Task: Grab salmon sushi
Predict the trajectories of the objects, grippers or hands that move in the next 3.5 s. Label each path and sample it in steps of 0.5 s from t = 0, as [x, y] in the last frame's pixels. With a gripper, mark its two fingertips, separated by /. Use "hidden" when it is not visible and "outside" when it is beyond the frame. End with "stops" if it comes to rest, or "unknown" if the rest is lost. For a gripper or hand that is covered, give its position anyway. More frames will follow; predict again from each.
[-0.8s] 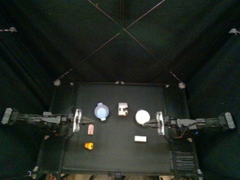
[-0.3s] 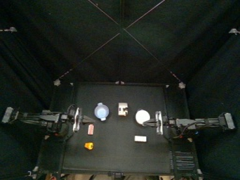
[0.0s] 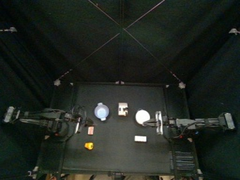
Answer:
left gripper: [93, 124]/[93, 122] [87, 123]/[88, 122] [81, 122]/[85, 123] [80, 125]/[88, 126] [81, 126]/[89, 127] [83, 128]/[91, 129] [86, 129]/[93, 130] [87, 130]/[94, 131]

